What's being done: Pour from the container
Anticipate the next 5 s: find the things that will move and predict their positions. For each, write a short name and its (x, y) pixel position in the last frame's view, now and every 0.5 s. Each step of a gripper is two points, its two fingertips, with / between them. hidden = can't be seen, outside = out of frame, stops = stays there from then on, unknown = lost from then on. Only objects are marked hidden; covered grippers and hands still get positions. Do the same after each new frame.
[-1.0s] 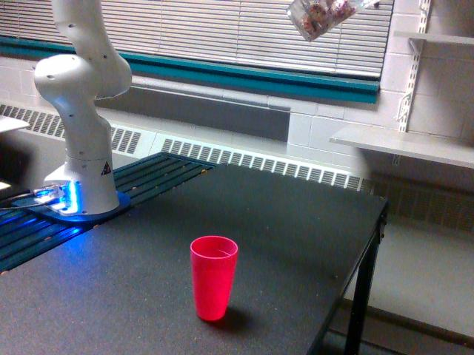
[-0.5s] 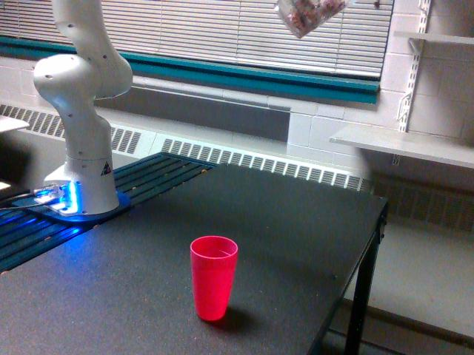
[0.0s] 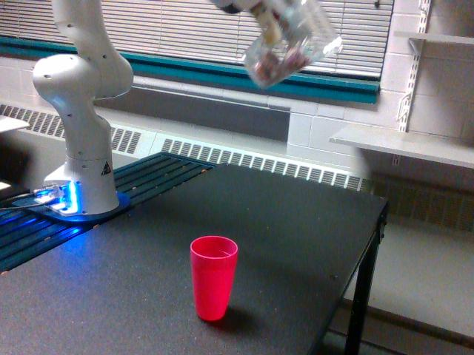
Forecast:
clear plastic cup: (293, 46) (256, 94) (234, 122) (211, 150) (198, 166) (187, 180) (180, 188) (177, 193) (176, 192) (170, 199) (167, 201)
pile of wrapped candies: (278, 65) (241, 114) (221, 139) (201, 164) (187, 178) (175, 189) (169, 198) (165, 200) (163, 198) (159, 205) (156, 207)
gripper: (282, 51)/(284, 53) (248, 100)/(251, 101) (226, 131)/(229, 132) (206, 154)/(209, 154) (186, 177)/(190, 177) (180, 185)/(183, 185) (173, 189)/(176, 189) (166, 196)/(170, 196) (168, 190)/(172, 190) (162, 197)/(165, 197) (160, 199)/(163, 200)

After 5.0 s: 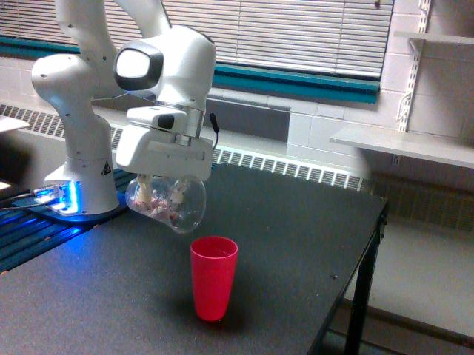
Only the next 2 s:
clear plastic cup: (167, 201) (167, 200) (161, 196) (165, 193) (171, 190)
pile of wrapped candies: (156, 207) (156, 205) (151, 200) (159, 201) (171, 204)
gripper: (160, 199)/(163, 200) (160, 199)/(163, 199) (153, 194)/(156, 194) (151, 190)/(154, 190) (160, 190)/(163, 191)

